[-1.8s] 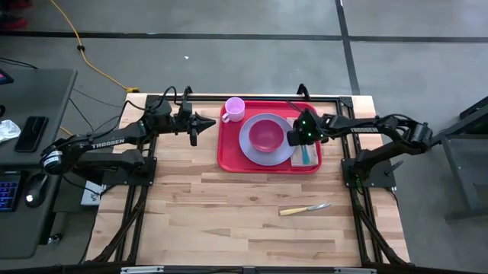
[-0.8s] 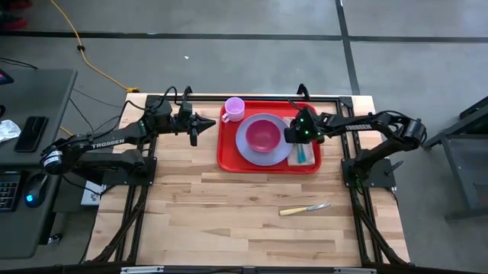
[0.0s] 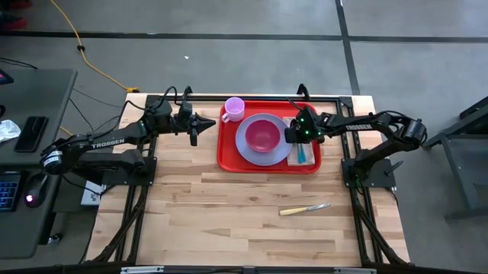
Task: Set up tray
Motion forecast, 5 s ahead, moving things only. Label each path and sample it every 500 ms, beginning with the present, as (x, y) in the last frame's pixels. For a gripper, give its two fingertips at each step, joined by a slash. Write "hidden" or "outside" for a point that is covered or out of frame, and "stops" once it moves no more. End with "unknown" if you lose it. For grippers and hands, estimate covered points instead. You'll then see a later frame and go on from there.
robot's right gripper: (291, 141)/(291, 141) (291, 141)/(291, 142) (289, 141)/(292, 141) (293, 138)/(296, 138) (297, 141)/(299, 141) (297, 146)/(299, 146) (297, 149)/(299, 149) (297, 151)/(299, 150) stops

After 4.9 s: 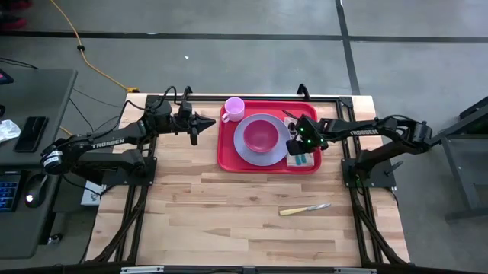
robot's left gripper: (215, 120)/(216, 122) (215, 120)/(216, 122) (215, 121)/(216, 122) (215, 121)/(216, 122) (215, 121)/(216, 122) (215, 123)/(216, 125) (216, 129)/(216, 130) (216, 152)/(216, 153) (217, 169)/(216, 170) (228, 177)/(227, 178) (257, 187)/(257, 189)
robot's right gripper: (294, 153)/(296, 152) (293, 152)/(295, 152) (291, 152)/(293, 152) (293, 150)/(295, 150) (298, 154)/(300, 153) (307, 177)/(308, 176) (307, 190)/(308, 189) (298, 198)/(298, 197) (286, 204)/(286, 203) (289, 193)/(288, 192) (301, 182)/(301, 182)

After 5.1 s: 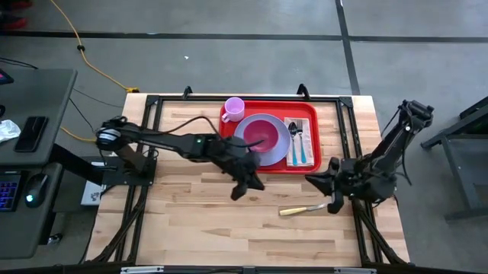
robot's left gripper: (264, 188)/(263, 190) (290, 190)/(290, 192) (295, 200)/(295, 201) (296, 207)/(296, 209) (293, 208)/(293, 209) (293, 208)/(293, 209) (293, 208)/(293, 211) (293, 205)/(292, 216) (289, 209)/(289, 219) (287, 208)/(287, 219) (285, 209)/(284, 218)
robot's right gripper: (306, 178)/(306, 177) (320, 165)/(320, 164) stops

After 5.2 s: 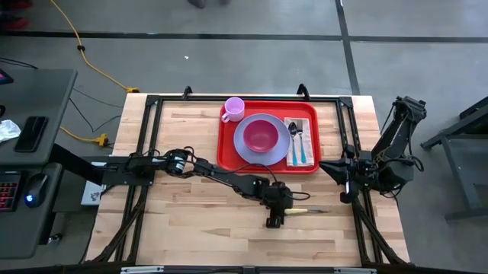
knife with cream handle: (304, 211) (305, 212) (299, 209) (294, 207) (288, 205) (280, 202) (272, 201) (266, 200) stops
robot's left gripper: (285, 209)/(284, 216) (284, 210)/(284, 215) (278, 210)/(279, 215) (268, 213)/(270, 217) (264, 215)/(267, 219) (254, 214)/(257, 218) (248, 219)/(251, 223) (250, 220)/(255, 222) (251, 219)/(256, 222) (254, 222)/(263, 226) (251, 224)/(264, 229)
robot's right gripper: (321, 165)/(321, 164) (321, 165)/(321, 164) (321, 165)/(321, 164) (320, 166)/(320, 165) (320, 167)/(320, 166) (320, 168)/(320, 167) (320, 169)/(320, 168) (320, 180)/(319, 179) (320, 185)/(320, 184) stops

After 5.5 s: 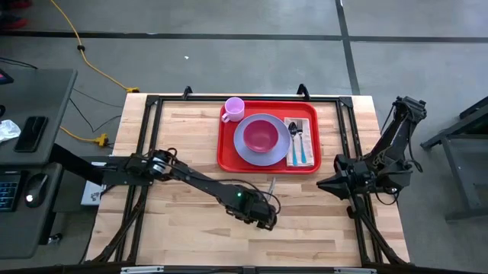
knife with cream handle: (266, 203) (266, 203) (266, 203) (266, 203) (266, 203) (266, 202) (266, 202) (270, 204) (272, 205) (297, 218) (319, 229)
robot's left gripper: (250, 219)/(262, 224) (259, 208)/(272, 213) (263, 204)/(275, 210) (258, 210)/(269, 216) (256, 212)/(268, 217) (254, 212)/(264, 216) (258, 213)/(262, 215) (262, 215)/(264, 216) (264, 215)/(264, 215) (264, 209)/(264, 209) (263, 206)/(265, 207)

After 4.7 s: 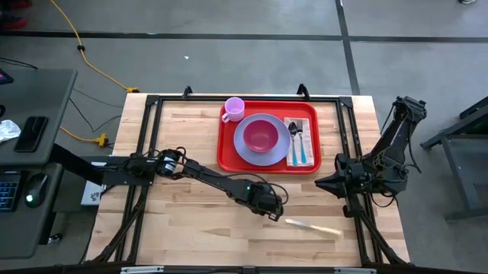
robot's left gripper: (264, 208)/(264, 208) (263, 206)/(265, 207) (264, 206)/(266, 207) (254, 205)/(256, 206) (243, 211)/(244, 213) (237, 208)/(238, 209) (234, 209)/(234, 210) (229, 203)/(229, 203) (223, 196)/(225, 197) (219, 190)/(221, 192) (218, 192)/(220, 194)
robot's right gripper: (317, 185)/(317, 184) (317, 186)/(317, 185) (319, 202)/(319, 201) (326, 218)/(325, 217) (324, 225)/(324, 224) (333, 235)/(332, 234) (338, 238)/(338, 237) (334, 235)/(333, 233) (338, 234)/(334, 228) (333, 230)/(329, 224) (331, 230)/(328, 225)

